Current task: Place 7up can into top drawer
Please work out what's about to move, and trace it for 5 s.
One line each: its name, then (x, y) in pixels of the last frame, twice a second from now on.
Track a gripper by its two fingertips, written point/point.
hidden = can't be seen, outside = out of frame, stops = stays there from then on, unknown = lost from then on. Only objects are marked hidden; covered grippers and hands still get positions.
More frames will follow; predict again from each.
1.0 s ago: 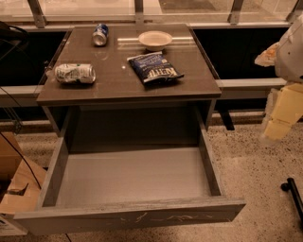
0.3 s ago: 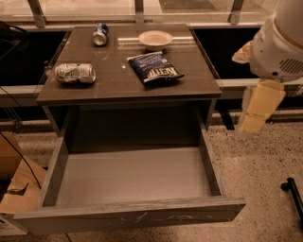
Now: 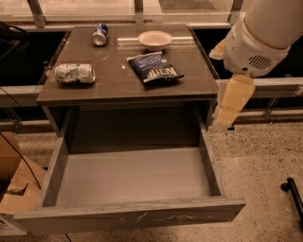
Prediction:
robot gripper: (218, 129)/(210, 56) (189, 118)/(185, 52) (173, 112)/(171, 50) (164, 110)/(162, 49) (153, 109)/(154, 51) (129, 103)/(131, 49) (110, 98)/(113, 49) (96, 94)/(100, 49) (84, 92)/(90, 49) (76, 92)/(83, 52) (71, 93)/(79, 55)

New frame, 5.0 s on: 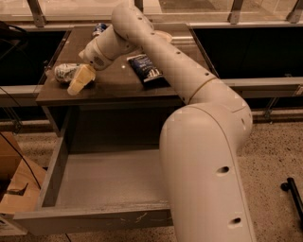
silver-green 7up can: (75, 74) (71, 74) (71, 72) (80, 73) (103, 81) (124, 99) (141, 136) (145, 154) (147, 162) (146, 165) (145, 169)
robot gripper: (71, 93)/(79, 55) (69, 91)/(75, 65) (72, 87)/(77, 64) (83, 87)/(86, 63) (108, 96)/(107, 70) (131, 114)/(127, 86) (148, 150)/(144, 123) (151, 168)/(149, 143) (152, 176)/(152, 152) (151, 177)/(151, 155) (151, 179)/(150, 157)

